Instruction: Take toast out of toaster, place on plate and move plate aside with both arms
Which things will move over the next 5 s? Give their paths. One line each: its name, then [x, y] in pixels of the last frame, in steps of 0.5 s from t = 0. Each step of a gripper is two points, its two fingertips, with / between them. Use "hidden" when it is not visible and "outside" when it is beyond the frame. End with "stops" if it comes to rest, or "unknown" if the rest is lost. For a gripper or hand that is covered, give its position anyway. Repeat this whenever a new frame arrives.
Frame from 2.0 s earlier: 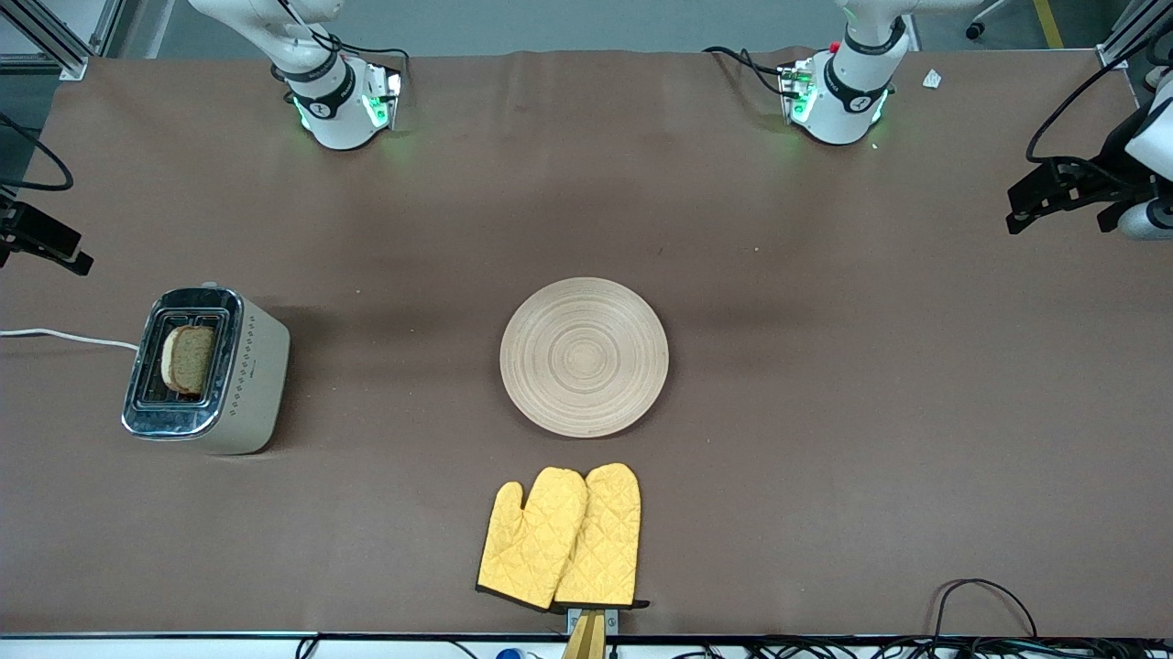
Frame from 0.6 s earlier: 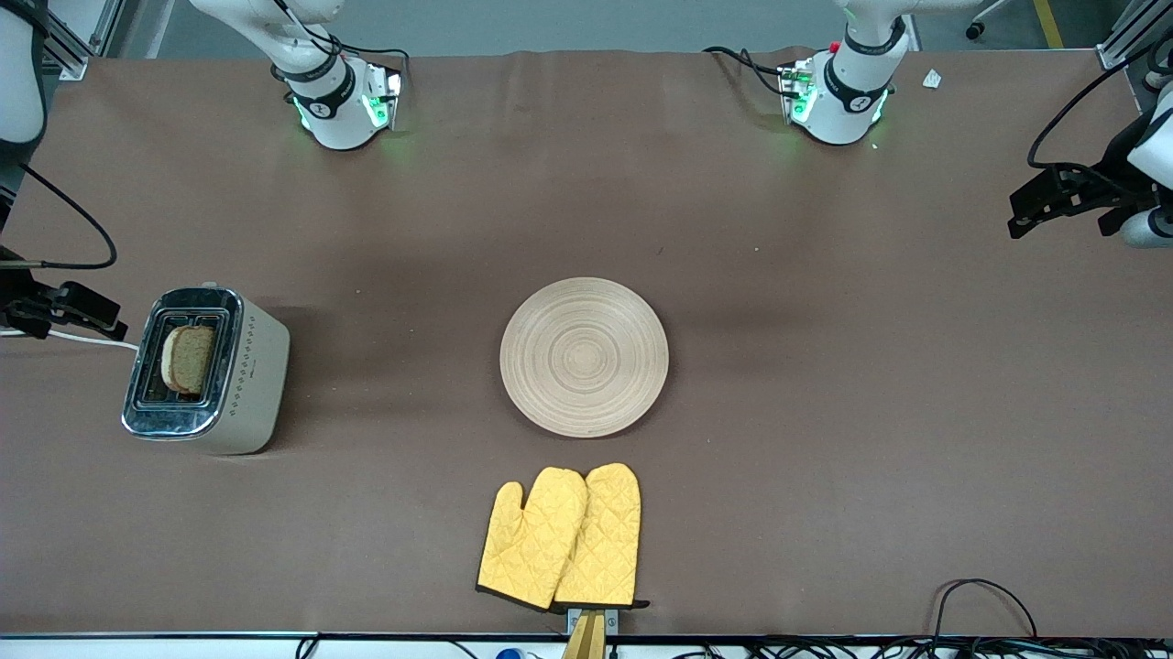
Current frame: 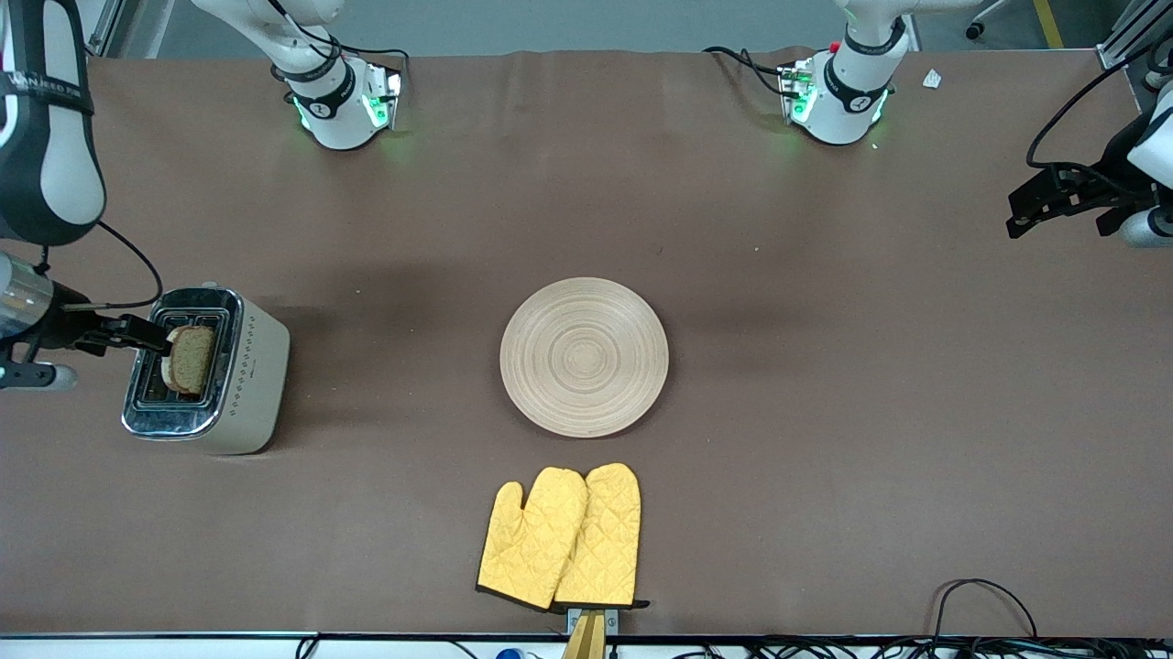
slice of toast: [187, 359] [187, 359] [187, 359] [144, 369] [159, 372] [326, 352] [493, 333] [575, 337] [582, 361] [579, 368] [575, 373]
robot's left gripper: [1013, 231]/[1096, 229] [1014, 231]/[1096, 229] [1016, 231]/[1098, 229] [1016, 232]/[1098, 229] [1014, 234]/[1096, 232] [1015, 234]/[1096, 232] [1014, 235]/[1095, 232] [1014, 235]/[1095, 232] [1013, 234]/[1094, 232] [1008, 234]/[1086, 233] [989, 236]/[1063, 238]
robot's right gripper: [104, 350]/[165, 350] [143, 346]/[198, 346] [158, 342]/[197, 342] [165, 352]/[170, 352] [72, 343]/[78, 343] [260, 335]/[264, 335] [495, 305]/[500, 306] [572, 307]/[576, 307] [558, 344]/[562, 344] [512, 356]/[539, 359] [405, 361]/[453, 365]

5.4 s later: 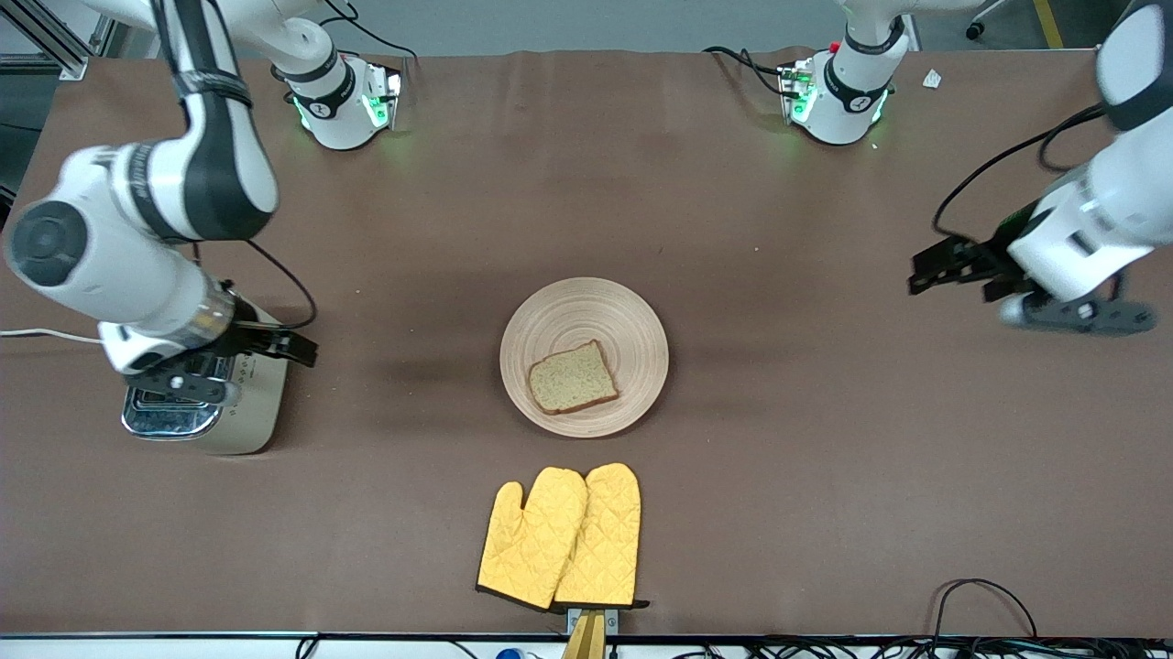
slice of toast: [572, 377] [572, 377] [572, 377] [572, 377] [572, 377] [572, 377] [572, 377] [574, 379] [580, 389] [625, 429] [740, 469]
round wooden plate: [585, 357] [585, 357] [585, 357] [585, 357] [585, 357] [585, 357] [585, 357] [586, 359] [591, 369] [634, 408] [746, 445]
robot's left gripper: [913, 288]/[981, 295] [820, 356]/[876, 365] [749, 384]/[780, 394] [716, 393]/[732, 401] [682, 388]/[692, 397] [669, 379]/[678, 386] [663, 362]/[670, 369] [648, 360]/[652, 363] [657, 370]/[659, 371] [700, 403]/[702, 404] [827, 439]/[829, 440]
robot's right gripper: [253, 349]/[309, 360] [112, 324]/[177, 332] [60, 288]/[130, 293] [50, 257]/[120, 258] [33, 252]/[110, 251] [37, 251]/[115, 249] [22, 258]/[102, 258] outside/[62, 257] outside/[49, 253] outside/[36, 244] outside/[53, 252]

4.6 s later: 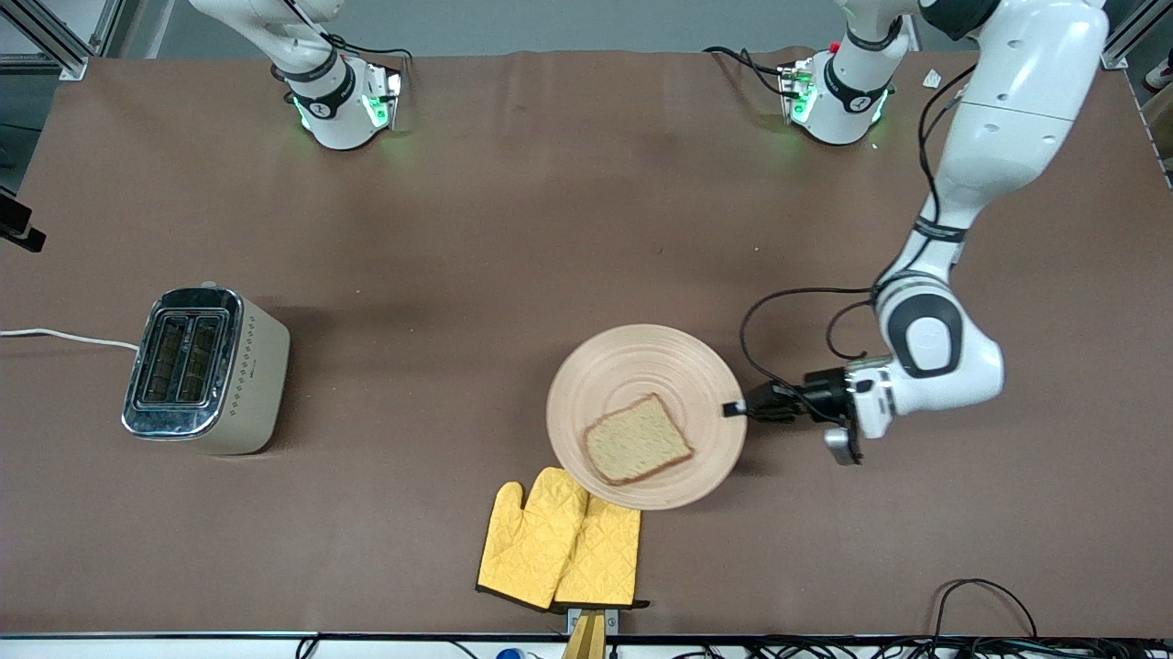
slice of toast: [636, 439] [767, 476] [835, 466] [873, 456] [894, 440] [880, 423] [865, 412] stops
round wooden plate: [645, 417] [772, 452] [840, 442] [877, 434] [897, 419] [885, 403] [872, 392] stops
robot's left gripper: [722, 411]/[723, 413] [852, 438]/[853, 440] [918, 430]/[919, 432] [953, 421]/[954, 422] [977, 407]/[977, 409] [950, 389]/[950, 390] [942, 383]/[942, 387] [997, 399]/[1002, 405] [1010, 400]/[1034, 397] [1000, 358]/[1062, 349] [1051, 289]/[1133, 278]
robot's right gripper: outside/[38, 244] outside/[59, 254] [29, 272]/[107, 273] [24, 277]/[103, 278] [50, 278]/[127, 281] [80, 277]/[155, 282] [57, 281]/[133, 288] stops

